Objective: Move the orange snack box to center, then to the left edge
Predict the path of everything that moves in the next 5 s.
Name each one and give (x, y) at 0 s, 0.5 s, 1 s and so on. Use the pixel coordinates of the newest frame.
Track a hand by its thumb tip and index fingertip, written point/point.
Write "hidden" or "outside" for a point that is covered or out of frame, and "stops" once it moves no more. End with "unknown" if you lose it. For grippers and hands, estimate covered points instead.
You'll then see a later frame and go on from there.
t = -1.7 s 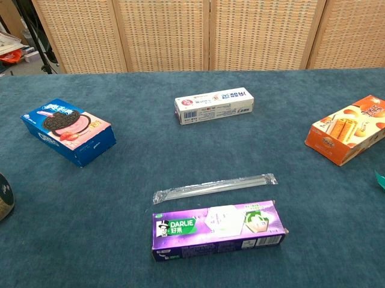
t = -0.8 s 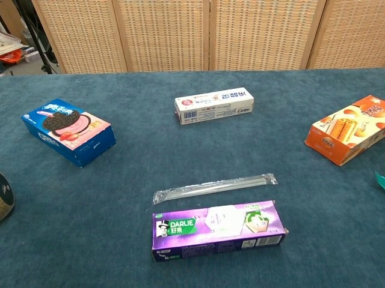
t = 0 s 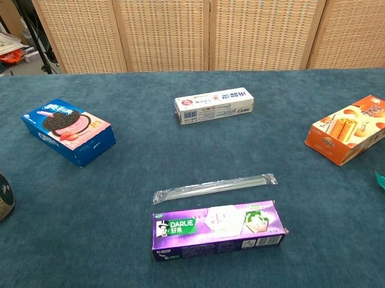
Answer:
orange snack box: (353, 128) (353, 128) (353, 128) (353, 128) (358, 131) (362, 134) (362, 133) (352, 119) (319, 88) (274, 68) (248, 74)
right robot hand: outside (384, 123)/(349, 78) (384, 140)/(337, 96) (384, 146)/(330, 102) (384, 150)/(334, 111) (383, 154)/(339, 119) (377, 154)/(338, 119) (364, 141)/(328, 105) (330, 108)/(294, 69) (283, 86)/(247, 45) (255, 91)/(220, 52)

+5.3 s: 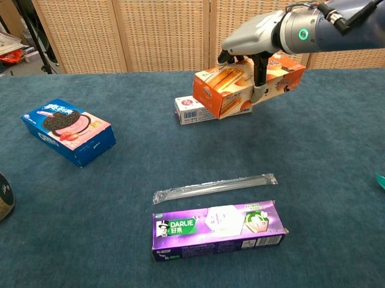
orange snack box: (248, 85) (252, 91) (251, 101) (248, 127) stops
right robot hand: (253, 101)/(220, 65) (253, 109)/(219, 73) (251, 120)/(218, 85) (260, 115)/(224, 83) (292, 91)/(251, 53) (351, 94)/(312, 36) outside outside outside outside outside
left robot hand: outside outside outside outside outside outside outside outside outside (19, 98)/(38, 41) (78, 92)/(104, 39)

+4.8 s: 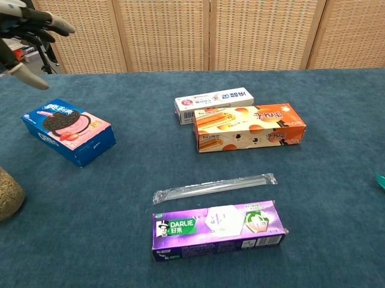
orange snack box: (248, 127) (248, 127) (248, 127) (248, 127) (248, 127) (248, 127) (247, 126) (252, 107) (235, 68) (189, 42) (96, 24)
left robot hand: (47, 88)/(74, 31) (125, 98)/(148, 50) (185, 113)/(204, 70) (223, 131)/(235, 87) (244, 143)/(250, 99) (243, 147)/(247, 107) (234, 141)/(240, 105) (236, 121)/(242, 86) (221, 83)/(223, 46) (174, 56)/(178, 20) (83, 36)/(87, 3)

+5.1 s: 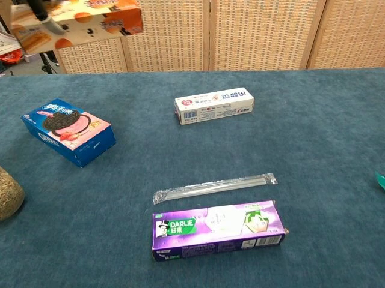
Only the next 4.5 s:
orange snack box: (76, 20) (7, 28) (1, 62) hidden (2, 101) (6, 110) (6, 115) stops

